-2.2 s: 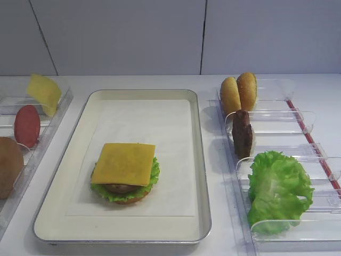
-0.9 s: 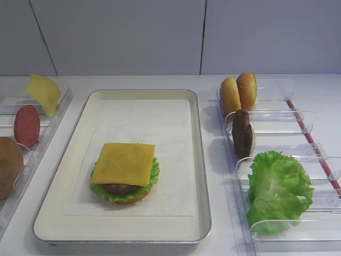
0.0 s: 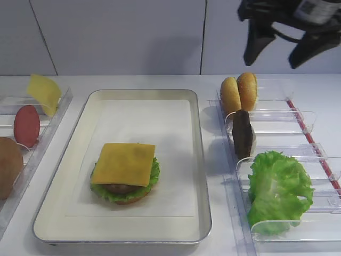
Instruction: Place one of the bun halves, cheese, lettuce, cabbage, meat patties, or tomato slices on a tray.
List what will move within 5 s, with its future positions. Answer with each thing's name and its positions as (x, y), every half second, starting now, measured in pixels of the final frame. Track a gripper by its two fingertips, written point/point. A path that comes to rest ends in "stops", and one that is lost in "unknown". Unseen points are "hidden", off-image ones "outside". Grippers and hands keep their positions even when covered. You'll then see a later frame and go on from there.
sesame bun half: (230, 97) (230, 97) (230, 97) (230, 97) (229, 97) (228, 97) (225, 87) (201, 80) (156, 94) (118, 103) (88, 111)
robot's right gripper: (252, 59)/(287, 62) (212, 64)/(239, 65) (211, 78)/(237, 79) (212, 86)/(236, 87) (215, 89)/(234, 89) (220, 89)/(232, 89) (216, 77)/(228, 78) (188, 37)/(200, 42) (160, 58)/(174, 63) (96, 66)/(109, 77) (96, 87)/(105, 98)

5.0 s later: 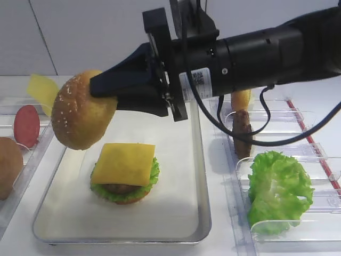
sesame bun half: (85, 110) (119, 119) (120, 131) (120, 144) (120, 150) (119, 150) (118, 151) (118, 154) (118, 156) (119, 157) (122, 158)
robot's right gripper: (94, 84)/(103, 96) (124, 102)/(133, 111) (123, 124)/(131, 133) (123, 130)/(131, 139) (126, 132)/(135, 141) (124, 130)/(132, 139) (123, 133)/(131, 142) (124, 139)/(133, 149) (125, 142)/(134, 152) (126, 144)/(136, 154) (135, 144)/(145, 155)

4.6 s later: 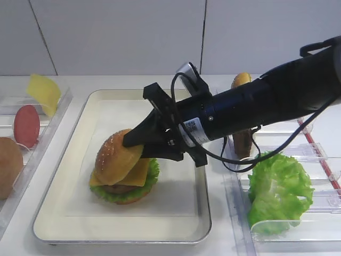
sesame bun half: (119, 157) (123, 159) (126, 160) stops
robot's right gripper: (128, 143)/(138, 153) (136, 145)/(147, 156) (141, 147)/(154, 160) (140, 144)/(159, 161) (143, 135)/(161, 155) (137, 129)/(154, 148) (142, 136)/(160, 154) (137, 136)/(156, 154) (136, 132)/(154, 150) (134, 134)/(153, 151) (148, 124)/(171, 134)

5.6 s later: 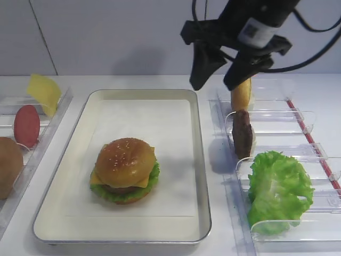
robot's right gripper: (197, 83)/(224, 83) (290, 80)/(322, 73) outside outside stops

